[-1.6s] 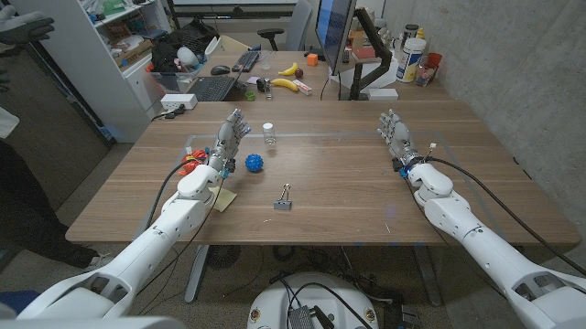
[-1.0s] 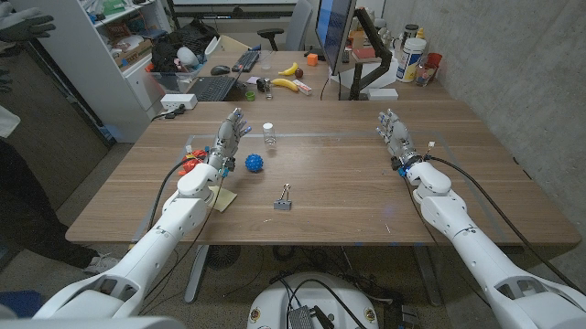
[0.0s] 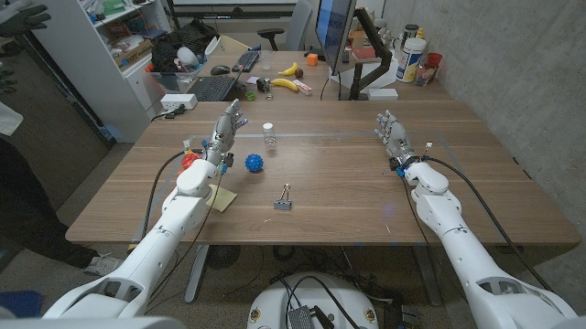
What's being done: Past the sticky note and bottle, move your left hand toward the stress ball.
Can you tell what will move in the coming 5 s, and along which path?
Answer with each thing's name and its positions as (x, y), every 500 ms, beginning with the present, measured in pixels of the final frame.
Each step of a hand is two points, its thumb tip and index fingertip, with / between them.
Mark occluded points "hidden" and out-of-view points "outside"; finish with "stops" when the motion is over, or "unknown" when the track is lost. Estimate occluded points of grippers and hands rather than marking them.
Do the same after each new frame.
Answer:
left robot hand: (247, 120)/(238, 100) (247, 115)/(239, 94) (247, 110)/(240, 88) (247, 105)/(242, 83) (248, 101)/(243, 79) (248, 96)/(245, 75) (249, 90)/(247, 72) (251, 83)/(249, 69) (256, 80)/(254, 67) (261, 80)/(257, 66) (265, 80)/(262, 65)

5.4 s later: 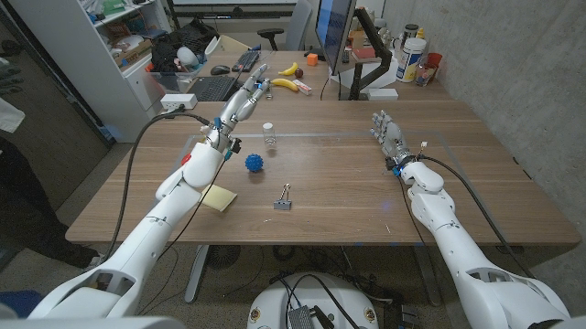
left robot hand: (268, 80)/(266, 65) (272, 85)/(272, 67) (275, 90)/(274, 73) (275, 94)/(274, 78) (275, 99)/(274, 83) (276, 103)/(274, 88) (276, 106)/(275, 92) (275, 110)/(275, 97) (274, 114)/(274, 101) (273, 118)/(274, 106) (273, 120)/(273, 109)
right robot hand: (371, 131)/(374, 114) (371, 131)/(374, 115) (370, 131)/(373, 115) (369, 131)/(371, 115) (367, 132)/(370, 115) (366, 132)/(368, 116) (364, 132)/(367, 116) (363, 130)/(365, 115) (361, 129)/(363, 114) (359, 128)/(361, 112) (358, 125)/(360, 110)

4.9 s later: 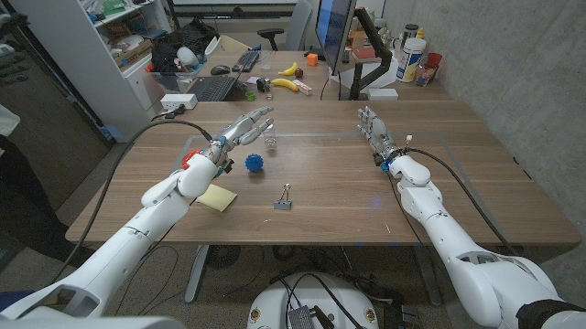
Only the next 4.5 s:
left robot hand: (273, 120)/(273, 108) (273, 122)/(273, 111) (272, 124)/(274, 114) (273, 128)/(273, 118) (273, 131)/(273, 122) (271, 135)/(271, 125) (271, 137)/(270, 128) (270, 140)/(268, 131) (269, 142)/(266, 134) (266, 144)/(265, 137)
right robot hand: (358, 126)/(360, 111) (357, 123)/(359, 107) (356, 120)/(358, 104) (353, 117)/(355, 102) (351, 116)/(352, 101) (349, 116)/(350, 101) (348, 117)/(349, 101) stops

